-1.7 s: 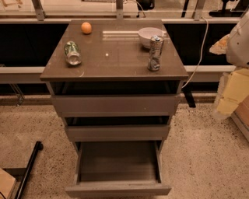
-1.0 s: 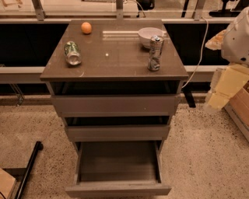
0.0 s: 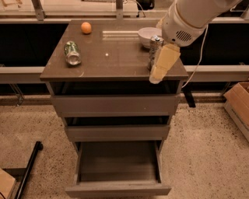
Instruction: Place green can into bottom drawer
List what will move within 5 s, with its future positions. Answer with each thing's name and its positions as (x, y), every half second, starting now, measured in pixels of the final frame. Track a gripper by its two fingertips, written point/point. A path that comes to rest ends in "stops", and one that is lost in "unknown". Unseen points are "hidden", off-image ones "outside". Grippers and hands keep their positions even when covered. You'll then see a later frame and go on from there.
robot gripper: (153, 82)/(156, 26) (149, 82)/(155, 28) (137, 77)/(146, 29) (121, 70)/(134, 30) (105, 63)/(121, 31) (100, 61)/(116, 32) (98, 62)/(115, 33) (88, 62)/(105, 37) (76, 62)/(94, 38) (65, 63)/(84, 40) (58, 65)/(75, 42)

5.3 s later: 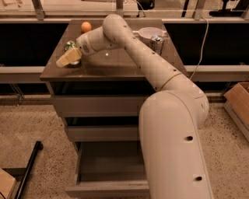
green can: (72, 53) (70, 53) (66, 51) (66, 49) (75, 45) (84, 42) (91, 45) (100, 56) (109, 68) (113, 84) (117, 100)
robot gripper: (57, 65)/(75, 42) (56, 64)/(72, 44) (59, 60)/(69, 46) (64, 57)/(70, 46) (75, 54)/(80, 41) (85, 51)/(89, 36) (95, 55)/(97, 36) (104, 67)/(106, 46) (111, 80)/(116, 58) (114, 96)/(120, 76) (117, 112)/(125, 94)

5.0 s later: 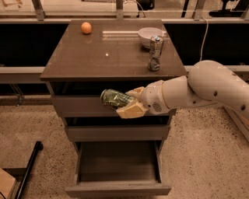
green can: (117, 100) (115, 113) (113, 125) (114, 130) (115, 136) (115, 140) (112, 142) (112, 148) (115, 152) (119, 157) (123, 161)
robot gripper: (117, 112)/(125, 94) (115, 124)/(123, 106) (113, 136)/(120, 119) (114, 140)/(121, 125) (115, 144)/(121, 130) (115, 148)/(121, 134) (111, 150)/(118, 137) (112, 155)/(118, 143) (116, 160)/(121, 148) (120, 163)/(125, 151) (124, 167)/(130, 156)

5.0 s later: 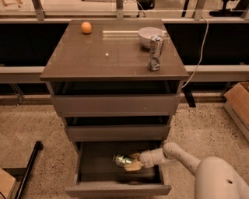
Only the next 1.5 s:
green can: (123, 161) (124, 164) (123, 166) (122, 168)
robot gripper: (124, 167)/(130, 156) (125, 170)/(131, 159) (124, 172)/(130, 162) (123, 173)/(129, 164)

